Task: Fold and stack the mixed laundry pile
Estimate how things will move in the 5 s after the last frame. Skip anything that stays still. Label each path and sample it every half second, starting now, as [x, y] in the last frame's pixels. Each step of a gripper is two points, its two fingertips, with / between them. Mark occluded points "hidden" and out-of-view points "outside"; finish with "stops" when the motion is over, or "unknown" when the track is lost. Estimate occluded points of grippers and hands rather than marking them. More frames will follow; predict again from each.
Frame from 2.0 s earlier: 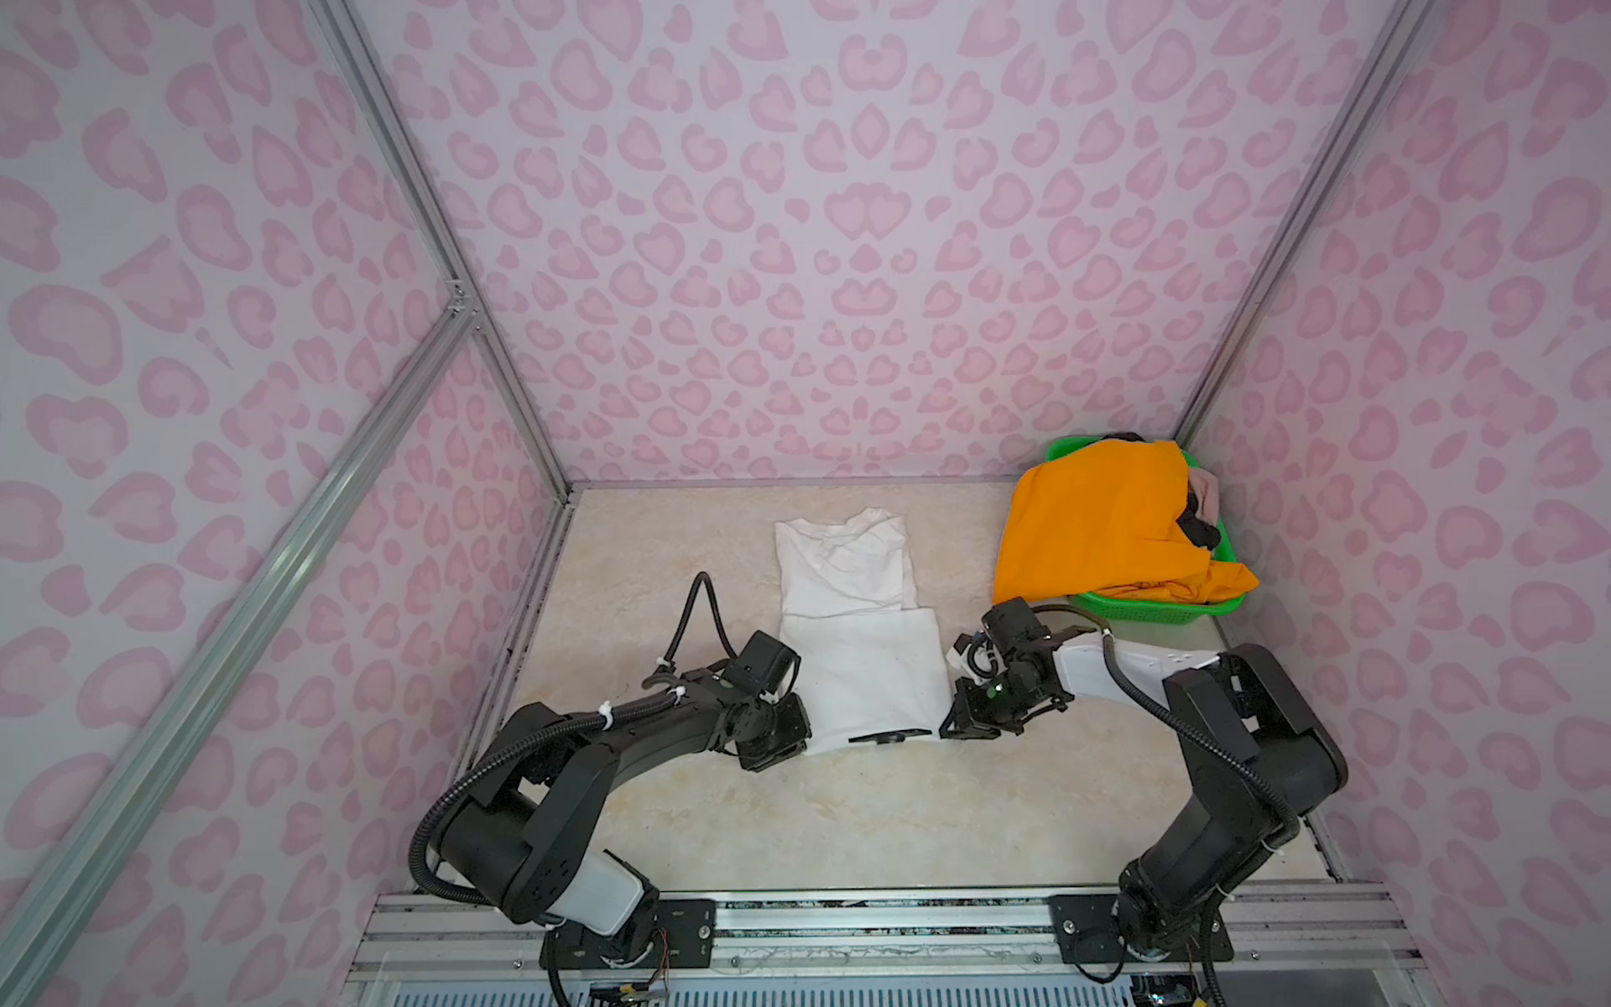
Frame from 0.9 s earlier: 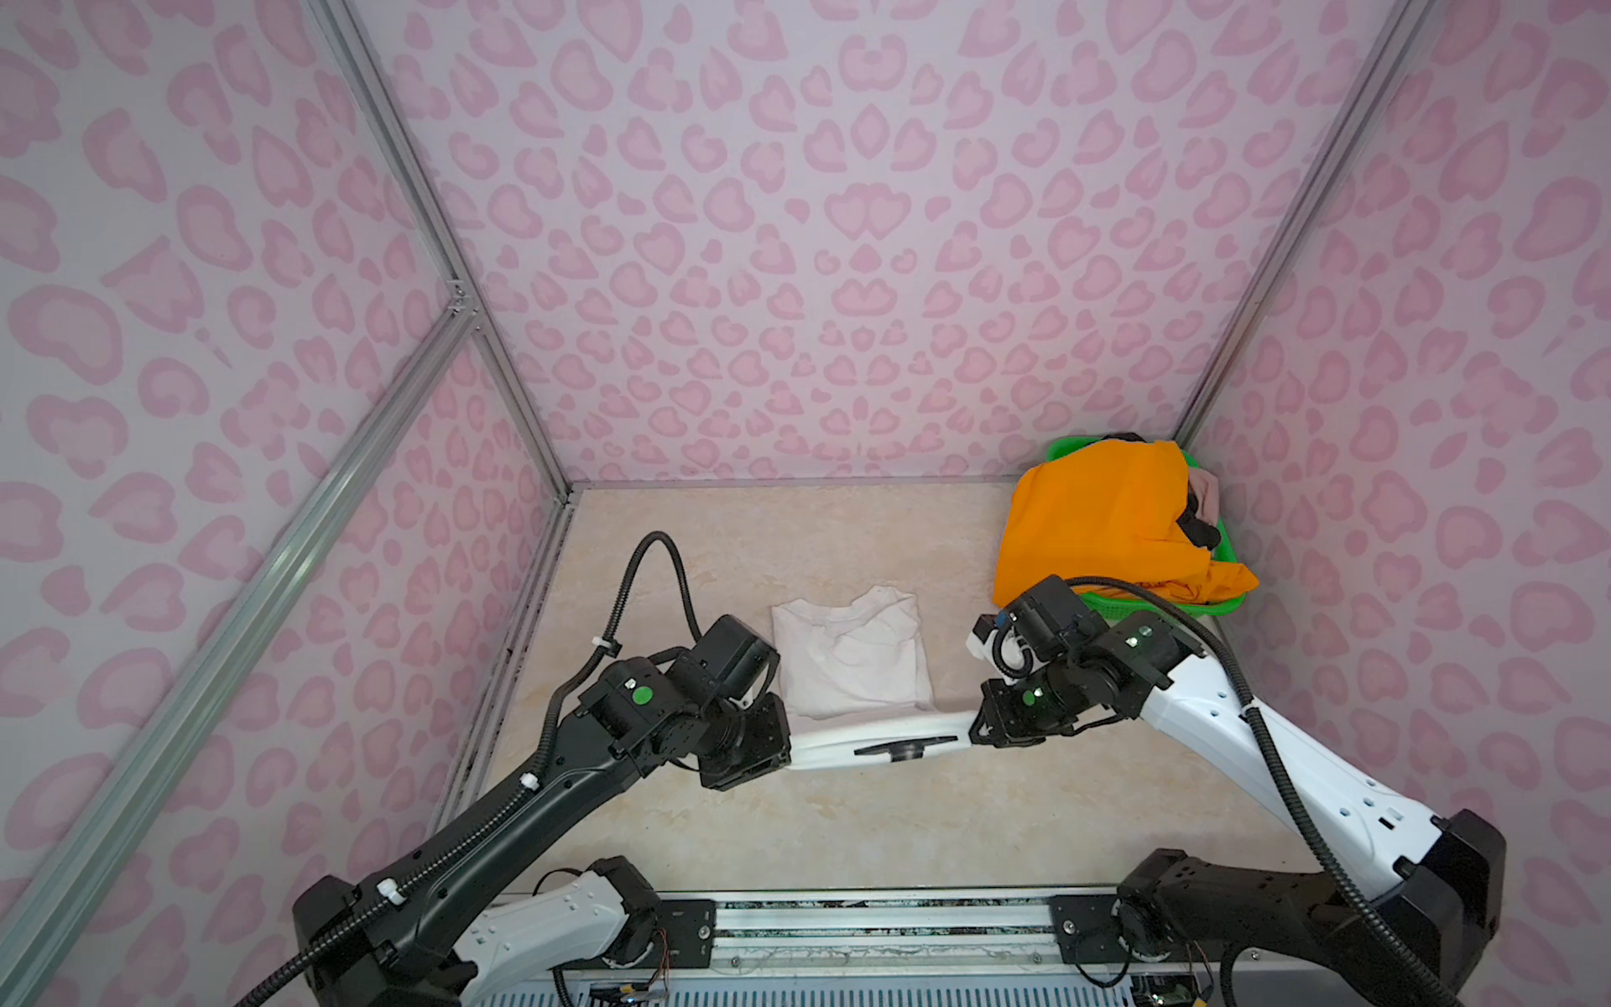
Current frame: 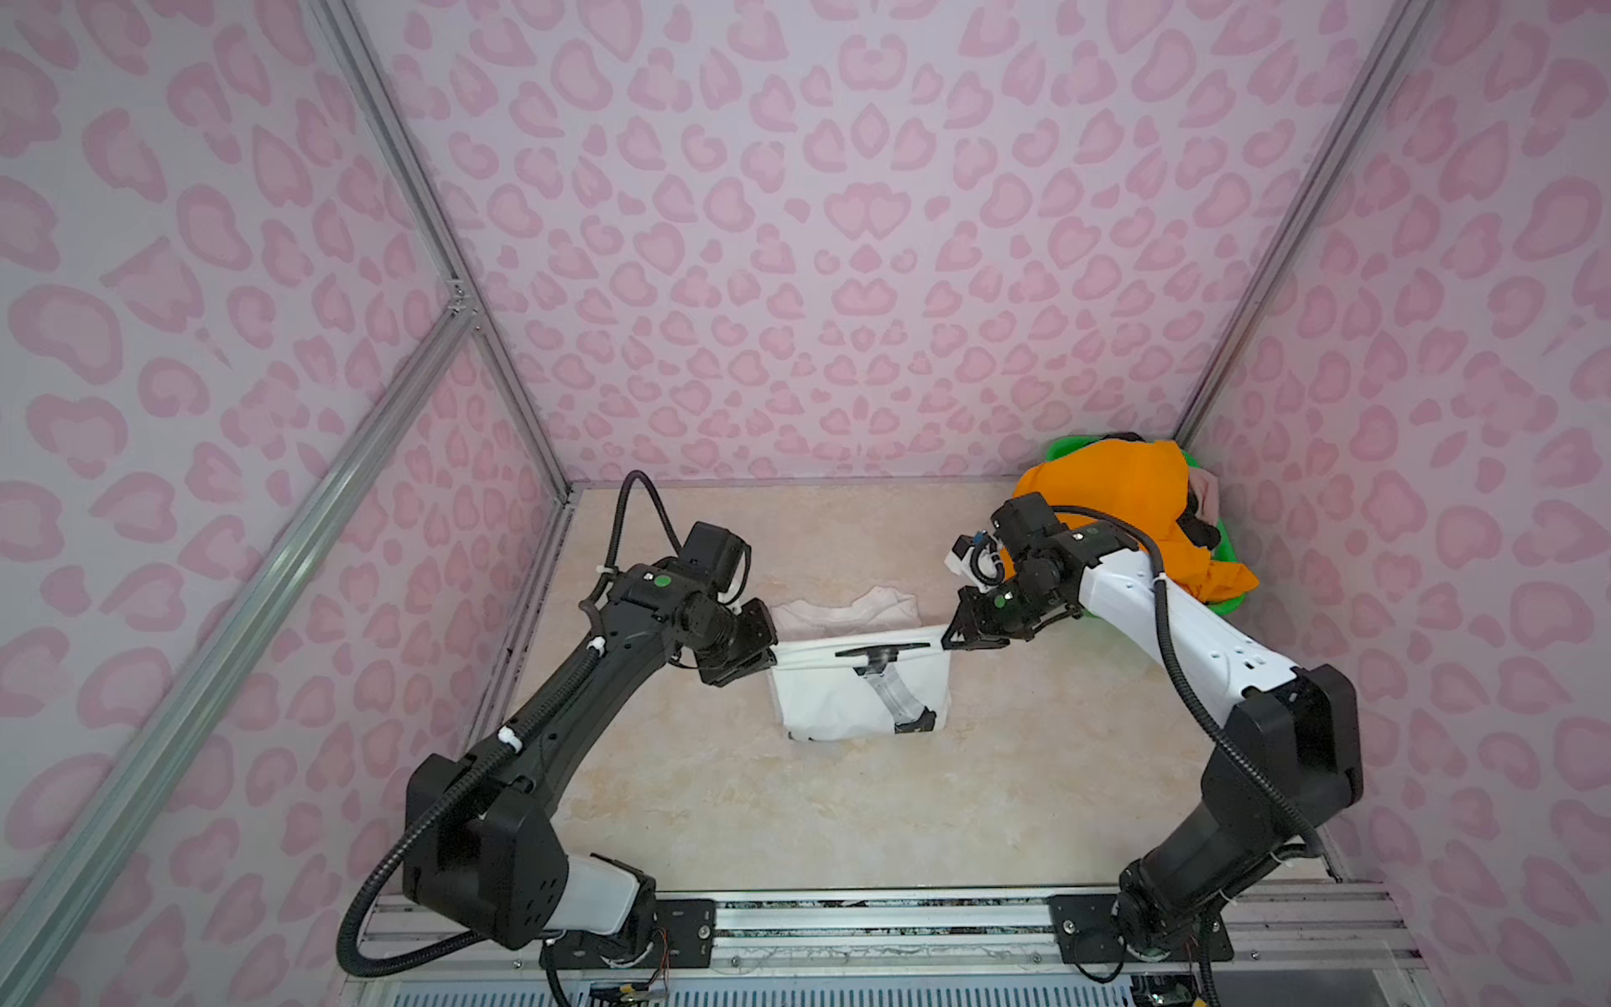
white shirt with black print: [856, 667] [851, 652] [849, 646] [847, 639] [832, 630] [808, 617] [793, 609] [793, 609] [754, 586] [693, 558] [645, 546]
robot's left gripper: [771, 660]/[772, 659] [772, 608]/[773, 607] [752, 595]/[774, 579] [749, 630]/[781, 613] [774, 659]/[787, 654] [732, 621]/[736, 620] [703, 600]/[740, 591] [733, 628]/[764, 619] [709, 613]/[730, 603] [637, 574]/[658, 564] [583, 568]/[612, 556]
robot's right gripper: [948, 643]/[948, 643] [923, 595]/[923, 595] [912, 578]/[929, 580] [923, 614]/[943, 615] [906, 655]/[919, 656] [886, 614]/[905, 613] [935, 629]/[956, 627] [931, 633]/[952, 631] [936, 632]/[957, 629] [953, 629]/[976, 625] [967, 632]/[990, 628]

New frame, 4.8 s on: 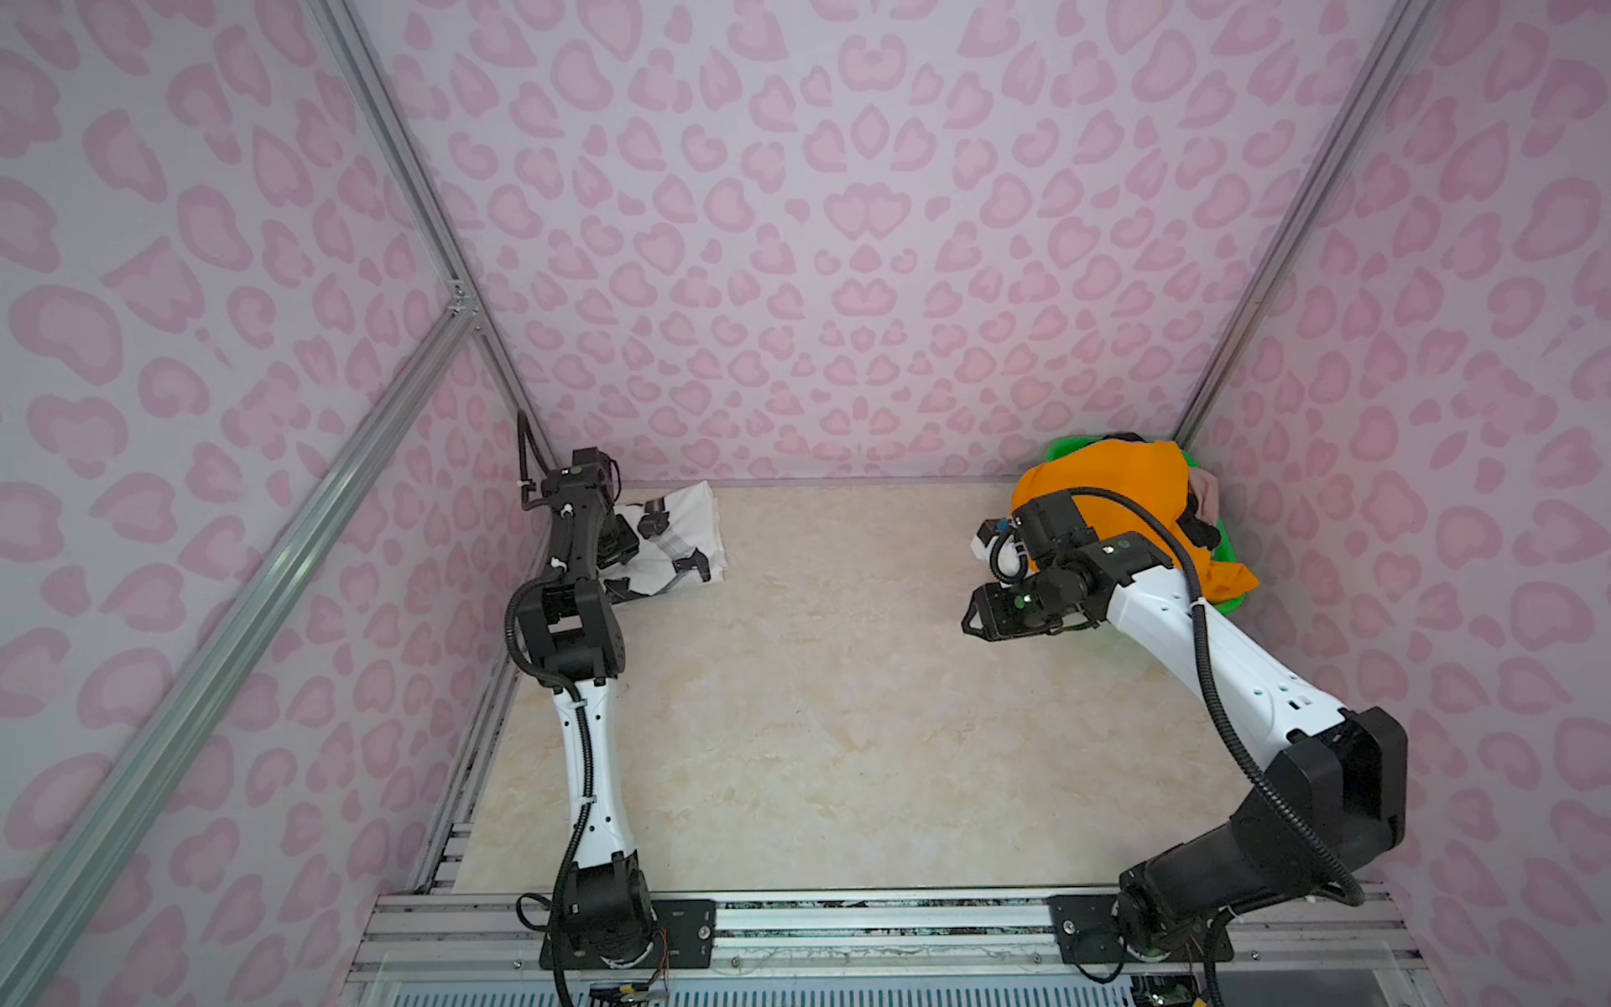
robot's left gripper: [598, 575]/[624, 562] [572, 563]/[608, 550] [567, 560]/[607, 548] [563, 564]/[606, 553] [561, 568]/[605, 557] [561, 570]/[605, 560] [569, 573]/[614, 563] [565, 566]/[613, 554] [566, 565]/[624, 545] [653, 641]/[709, 628] [714, 666]/[770, 661]
robot's right gripper: [965, 627]/[987, 624] [967, 633]/[990, 629] [963, 633]/[985, 630] [962, 636]/[984, 633] [961, 636]/[982, 632] [961, 641]/[983, 638] [961, 642]/[982, 639] [960, 639]/[981, 635] [970, 627]/[992, 624] [1057, 593]/[1090, 595] [1116, 573]/[1151, 590]

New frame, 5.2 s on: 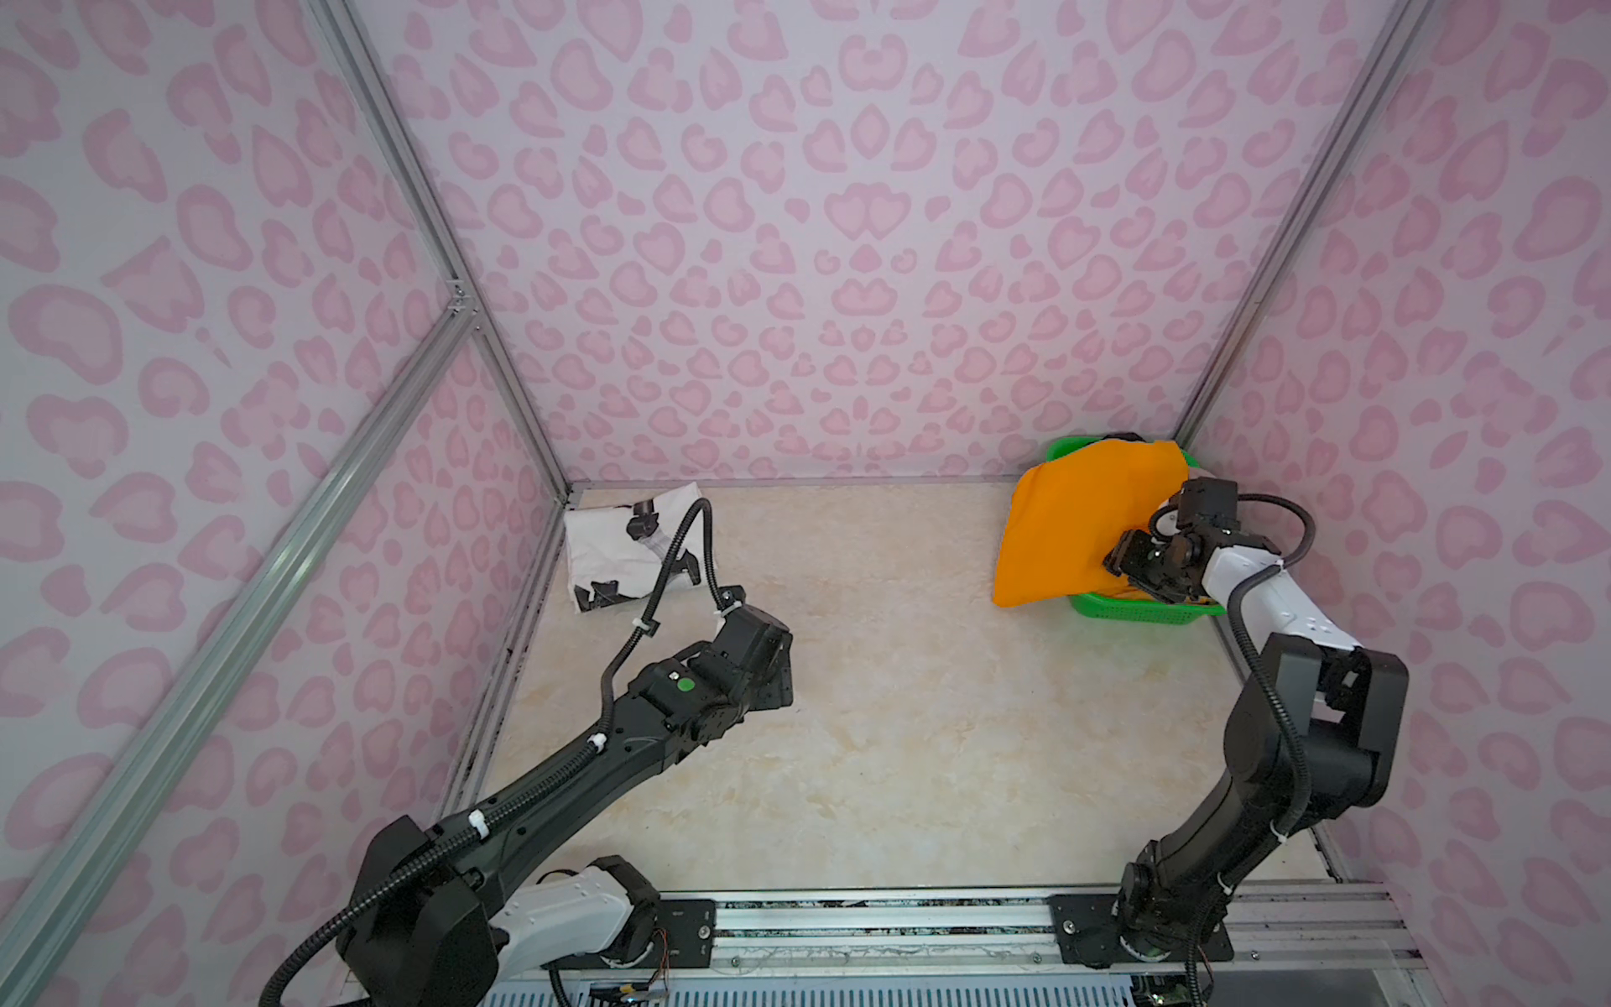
orange drawstring shorts: [1103, 526] [1109, 530] [975, 626] [895, 736] [883, 758] [886, 744] [890, 652] [882, 575] [863, 622] [871, 682] [871, 682]
robot's left gripper: [724, 672]/[779, 667] [718, 663]/[774, 654] [719, 622]/[776, 611] [729, 675]/[784, 671] [734, 735]/[787, 729] [811, 723]/[839, 719] [793, 557]/[794, 557] [701, 458]/[702, 458] [730, 406]/[731, 405] [779, 474]/[817, 457] [701, 664]/[739, 650]
robot's right gripper: [1107, 561]/[1137, 577] [1123, 482]/[1123, 482] [1005, 479]/[1005, 479] [993, 611]/[1024, 607] [946, 749]/[978, 743] [936, 750]/[954, 750] [971, 594]/[971, 593] [1008, 514]/[1008, 514] [978, 598]/[979, 598] [973, 648]/[992, 640] [999, 720]/[1034, 710]

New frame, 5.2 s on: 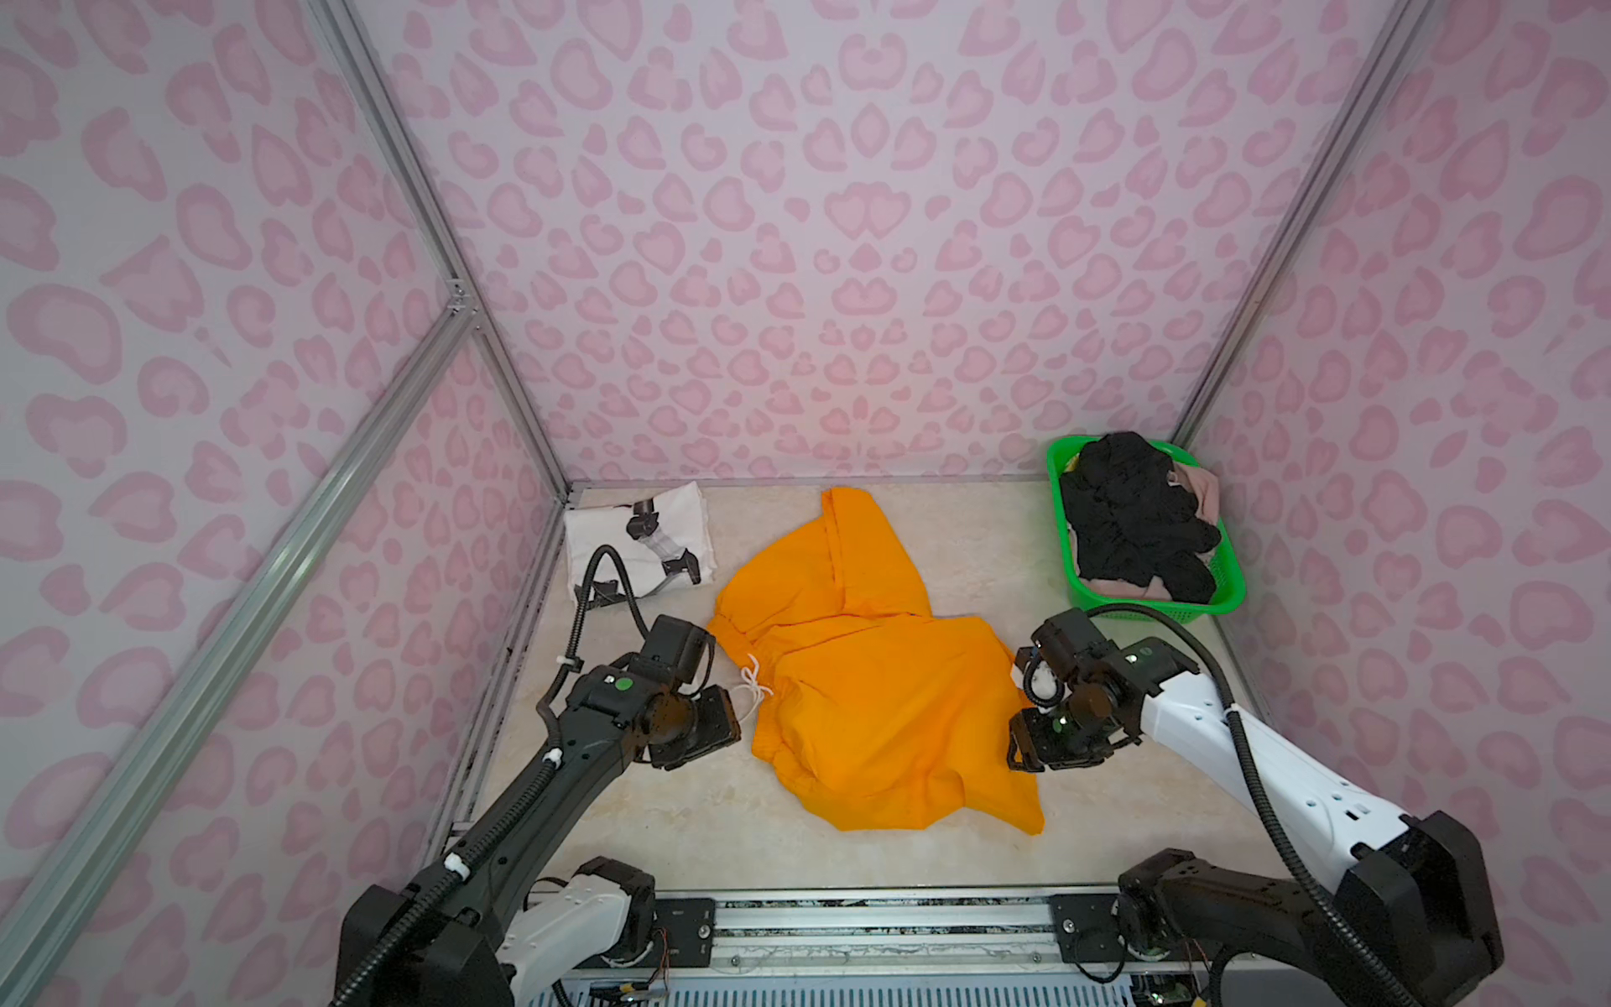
orange drawstring shorts: [871, 682] [871, 682] [875, 665] [869, 647] [862, 691] [858, 695] [857, 693] [860, 685] [860, 688] [857, 697] [856, 701]
robot's left gripper: [703, 747]/[738, 731] [742, 758]/[777, 743] [773, 726]/[782, 722] [739, 636]/[742, 635] [712, 726]/[751, 715] [696, 788]/[730, 772] [721, 778]/[743, 767] [728, 748]/[730, 747] [712, 744]/[713, 743] [706, 764]/[707, 763] [706, 766]/[708, 766]
robot's right gripper: [1011, 764]/[1045, 761] [1004, 781]/[1038, 789] [1006, 762]/[1010, 764] [1035, 622]/[1035, 622] [1030, 748]/[1051, 750] [1020, 746]/[1052, 749] [1027, 765]/[1047, 770] [1045, 727]/[1045, 727] [1051, 754]/[1054, 755] [1039, 781]/[1062, 788] [1036, 784]/[1078, 798]

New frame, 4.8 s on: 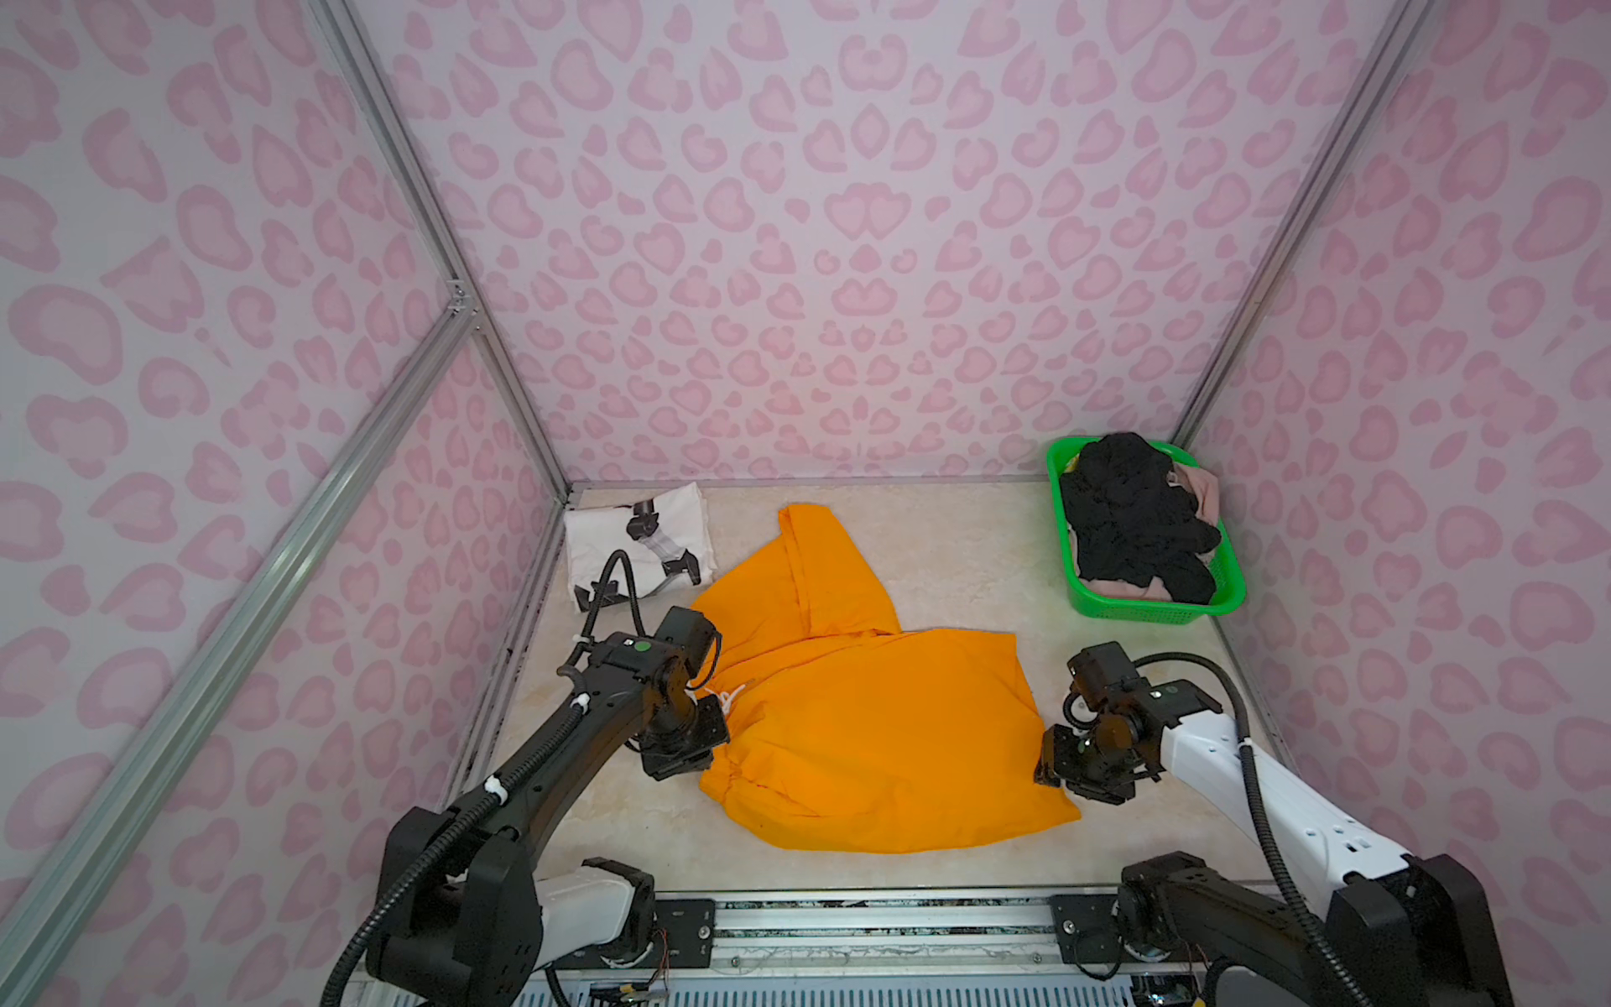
orange drawstring shorts: [856, 700] [856, 702] [856, 702] [858, 702] [862, 689] [867, 620] [949, 604] [969, 599] [965, 509] [922, 556] [880, 650]
robot's left gripper: [706, 765]/[708, 764] [706, 770]/[708, 769] [709, 775]/[710, 775] [701, 822]/[738, 802] [738, 807]/[742, 804] [737, 591]/[741, 589] [805, 547]/[809, 546] [818, 525]/[821, 524] [821, 390]/[823, 387] [780, 482]/[783, 480] [733, 680]/[736, 678]
robot's right gripper: [1037, 778]/[1073, 789] [1032, 800]/[1074, 819] [1041, 786]/[1045, 788] [1050, 788]/[1051, 788] [1051, 778]/[1051, 778] [1099, 604]/[1099, 604] [1169, 511]/[1169, 511] [1136, 508]/[1136, 508] [1161, 383]/[1162, 382] [1086, 502]/[1087, 502] [1036, 701]/[1037, 701]

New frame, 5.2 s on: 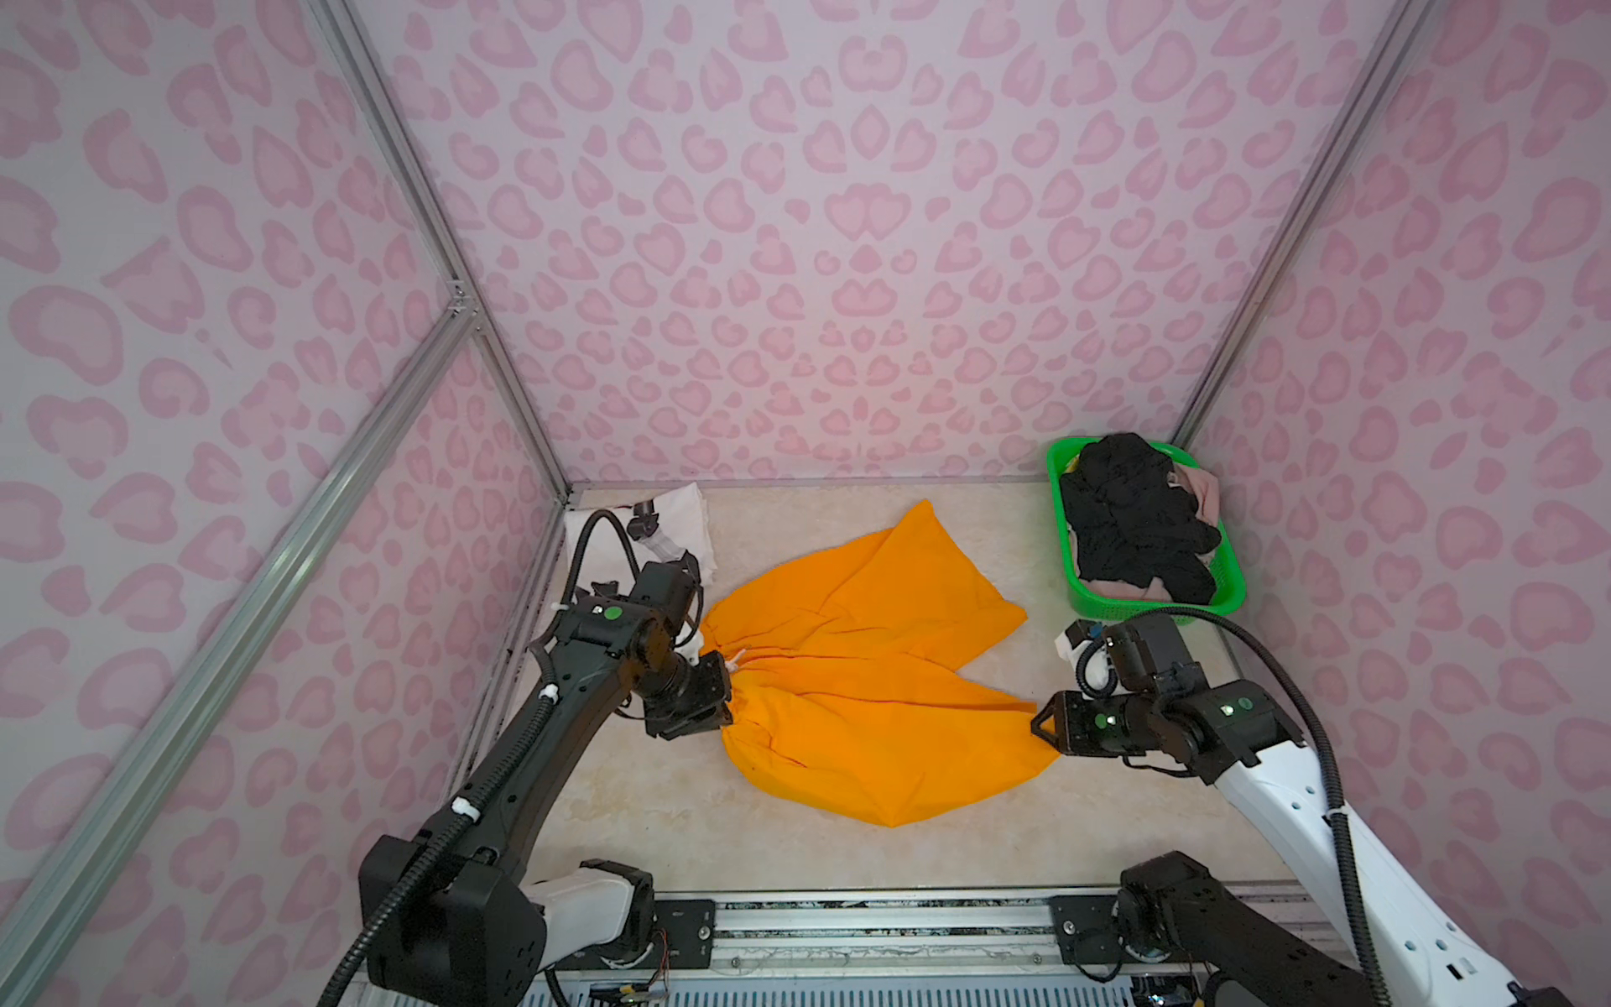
robot's left gripper: [724, 723]/[731, 719] [688, 759]/[728, 735] [677, 671]/[710, 654] [711, 625]/[714, 623] [717, 560]/[718, 559] [711, 556]/[712, 556] [715, 562]/[716, 561] [715, 562]/[716, 561] [713, 564]/[714, 563] [694, 571]/[723, 557] [687, 648]/[717, 632]
robot's right gripper: [1032, 726]/[1049, 727] [1024, 663]/[1056, 665] [994, 615]/[1026, 620] [1004, 627]/[1010, 628] [1029, 601]/[1032, 601] [1019, 687]/[1045, 689] [998, 704]/[1012, 707] [1006, 695]/[1009, 695] [1045, 650]/[1047, 650] [1007, 654]/[1032, 650] [979, 777]/[994, 774]

